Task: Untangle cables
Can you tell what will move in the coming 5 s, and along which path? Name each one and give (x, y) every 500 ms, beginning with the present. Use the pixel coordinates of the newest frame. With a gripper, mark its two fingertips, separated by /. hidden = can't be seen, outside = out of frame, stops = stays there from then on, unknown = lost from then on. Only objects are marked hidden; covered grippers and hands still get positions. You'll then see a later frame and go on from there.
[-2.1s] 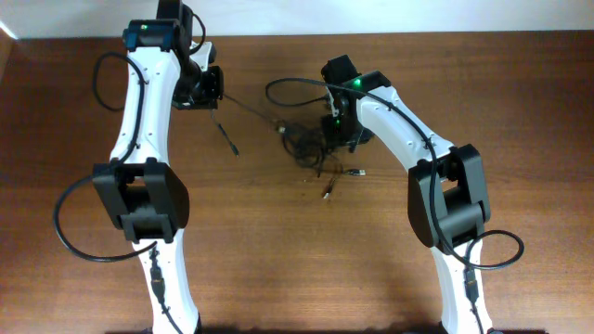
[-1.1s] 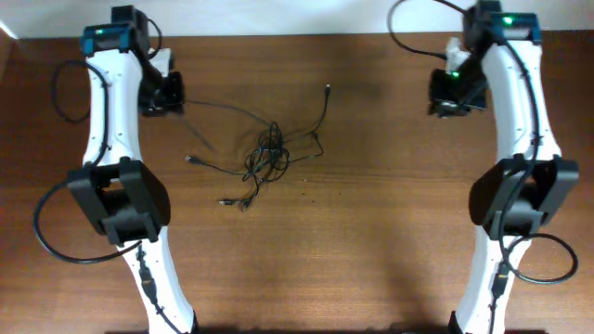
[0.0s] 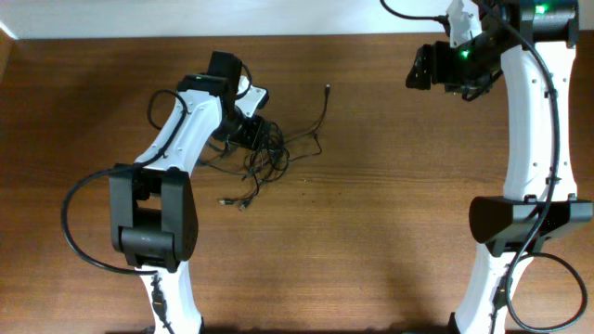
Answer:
thin black cable: (245, 150) (262, 160) (277, 131) (288, 109) (285, 110) (278, 88) (279, 80) (272, 76) (278, 86) (284, 96) (278, 90)
black USB cable: (268, 160) (273, 161) (291, 127) (305, 101) (302, 98) (295, 81) (295, 75) (288, 72) (293, 79) (299, 85) (304, 79)
black cable with small plugs: (280, 148) (282, 151) (297, 123) (309, 100) (308, 97) (298, 85) (298, 82) (294, 79) (299, 86) (305, 92) (312, 88)
robot's left gripper: (242, 138)/(267, 145) (278, 157)/(278, 157) (308, 87)/(308, 87) (308, 84)/(308, 84) (313, 83)/(313, 83) (303, 59)/(303, 59) (304, 46)/(304, 46) (257, 26)/(257, 26) (252, 23)/(252, 23) (296, 42)/(296, 42) (301, 45)/(301, 45)
robot's right gripper: (409, 83)/(444, 87) (404, 84)/(439, 88) (332, 77)/(364, 78) (317, 89)/(349, 91) (322, 55)/(353, 62) (315, 88)/(335, 94) (305, 100)/(322, 104) (356, 110)/(373, 115) (393, 113)/(412, 118) (319, 72)/(349, 66) (321, 71)/(322, 71)

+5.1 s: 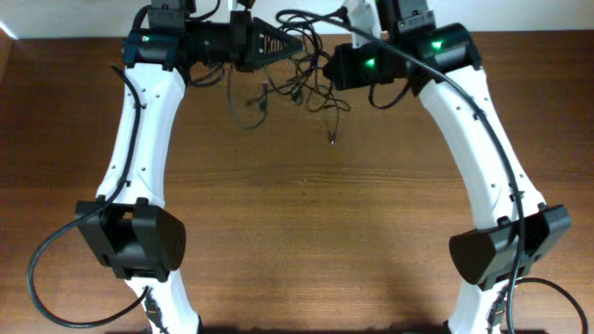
thin black cable: (276, 87) (292, 102) (252, 100) (283, 115) (296, 127) (297, 144) (254, 161) (269, 163) (284, 164) (299, 165) (301, 165)
black USB cable: (305, 76) (312, 91) (249, 96) (287, 98) (305, 103) (308, 118) (277, 141) (290, 149) (304, 157) (317, 165) (317, 165)
black cable with small plugs: (314, 85) (349, 107) (269, 109) (304, 109) (320, 118) (319, 135) (274, 169) (289, 168) (304, 166) (319, 165) (319, 165)
robot's left gripper: (299, 45)/(299, 45) (247, 76)/(247, 76) (179, 82)/(179, 82) (253, 75)/(253, 75) (293, 70)/(293, 70) (302, 70)/(302, 70) (302, 66)/(302, 66) (278, 63)/(279, 62) (268, 103)/(307, 112) (275, 148)/(307, 164) (312, 141)/(329, 153)
robot's right gripper: (330, 71)/(330, 71) (394, 72)/(394, 72) (546, 62)/(546, 62) (457, 71)/(485, 81) (343, 66)/(377, 71) (317, 93)/(343, 97) (291, 128)/(305, 131) (320, 126)/(320, 126) (370, 116)/(371, 116) (431, 100)/(441, 106) (429, 100)/(441, 106)

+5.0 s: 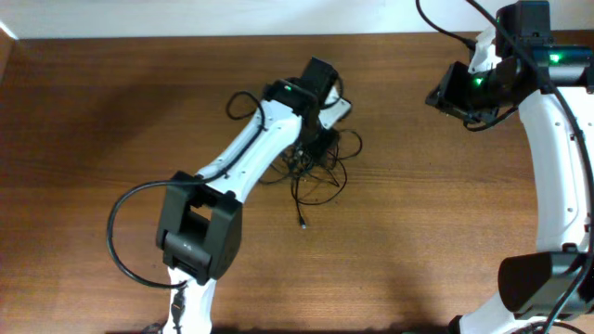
thin black cable: (301, 165) (301, 165) (301, 165) (315, 134) (307, 137) (284, 93) (281, 106) (283, 106) (285, 105) (288, 104) (282, 121)
black USB cable: (317, 165) (317, 165) (317, 165) (321, 122) (303, 148) (296, 132) (291, 160) (293, 161) (296, 160) (299, 160) (314, 150)
black cable with small plugs: (319, 165) (319, 165) (319, 165) (324, 124) (320, 135) (305, 128) (297, 154) (301, 152) (307, 148) (313, 144) (327, 134)
robot's left gripper: (312, 141)/(329, 153) (305, 152)/(317, 170) (298, 163)/(303, 170) (307, 99)/(307, 99) (320, 90)/(320, 90) (276, 12)/(276, 12) outside outside outside (251, 19)/(251, 19) (231, 68)/(231, 68)
robot's right gripper: (429, 100)/(441, 106) (429, 100)/(442, 107) (429, 100)/(442, 107) (394, 81)/(405, 86) (327, 87)/(337, 90) (328, 97)/(336, 101) (314, 105)/(334, 108) (340, 106)/(365, 109) (312, 132)/(337, 128) (365, 127)/(366, 127) (442, 132)/(442, 132)

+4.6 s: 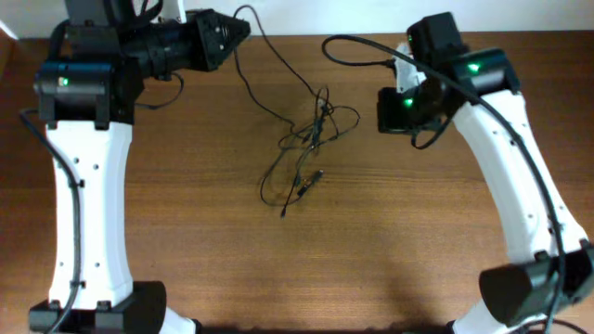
thin black cable: (287, 104) (280, 125) (277, 130) (294, 91) (196, 95) (58, 150) (32, 183) (34, 209) (37, 234) (41, 250) (39, 258)
black USB cable: (299, 158) (317, 148) (316, 150) (275, 183) (267, 189) stops
black cable with small plugs: (315, 141) (329, 132) (328, 135) (248, 168) (232, 174) stops
robot's left gripper: (245, 29)/(245, 29) (219, 71)/(220, 71) (207, 87)/(207, 87) outside outside outside outside outside/(13, 192) outside (6, 148)/(40, 118) (237, 130)/(267, 131)
robot's right gripper: (382, 123)/(383, 123) (450, 131)/(450, 131) (329, 110)/(353, 114) (329, 105)/(350, 112) (386, 110)/(406, 120) (383, 119)/(406, 126) (383, 127)/(408, 135) (376, 131)/(401, 137) (373, 133)/(399, 139) (375, 130)/(401, 135) (398, 124)/(425, 131)

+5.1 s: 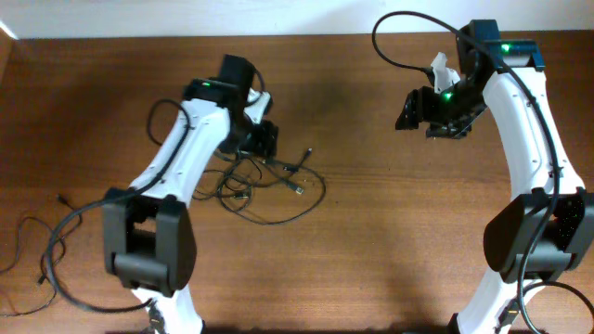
black USB cable: (267, 189) (268, 190) (281, 158) (302, 104) (308, 89) (332, 74) (314, 91) (299, 109) (291, 132) (278, 139) (275, 143)
black cable with small plugs: (232, 174) (233, 175) (262, 149) (307, 102) (312, 89) (352, 89) (413, 113) (394, 135) (373, 161) stops
robot's left gripper: (248, 151)/(275, 153) (250, 186)/(262, 189) (274, 154)/(274, 154) (305, 63)/(305, 63) (322, 35)/(322, 35) (269, 33)/(269, 33) (146, 56)/(146, 56) (135, 66)/(135, 66) (200, 85)/(209, 84) (186, 114)/(195, 111) (188, 114)/(200, 110)
robot's right gripper: (398, 126)/(426, 134) (400, 129)/(428, 136) (392, 127)/(421, 135) (322, 86)/(339, 94) (305, 57)/(327, 67) (371, 87)/(372, 87) (448, 117)/(448, 117) (430, 117)/(442, 121) (363, 103)/(380, 105) (332, 144)/(342, 143) (331, 157)/(339, 155)

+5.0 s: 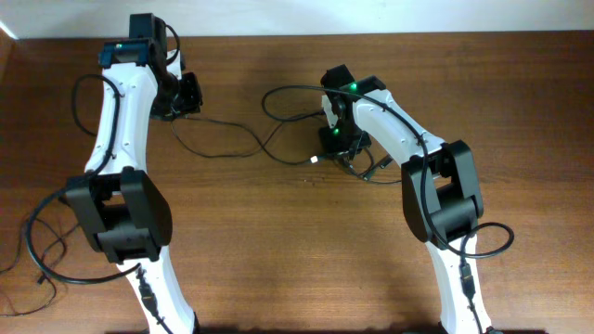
black USB cable: (275, 143) (280, 117) (301, 116) (307, 121) (327, 118) (338, 157) (350, 197) (356, 221) (356, 221) (355, 201) (344, 125)
black cable with small plugs: (371, 161) (342, 135) (338, 139) (346, 132) (366, 108) (358, 138) (350, 168) (345, 186) (345, 186) (345, 166) (337, 93)
robot's left gripper: (188, 114)/(200, 110) (260, 102)/(266, 100) (312, 81)/(313, 86) (319, 82)/(319, 82) (313, 89)/(313, 89) (201, 41)/(209, 44) (242, 55)/(252, 58) (300, 103)/(314, 106) (334, 152)/(351, 157) (337, 153)/(337, 153) outside
robot's right gripper: (331, 157)/(339, 155) (321, 111)/(321, 111) (314, 110)/(314, 110) (324, 103)/(325, 103) (415, 97)/(415, 98) (474, 112)/(475, 113) (427, 83)/(440, 79) (509, 75)/(557, 98) (518, 84)/(566, 108) (513, 90)/(561, 112) (432, 81)/(472, 89)

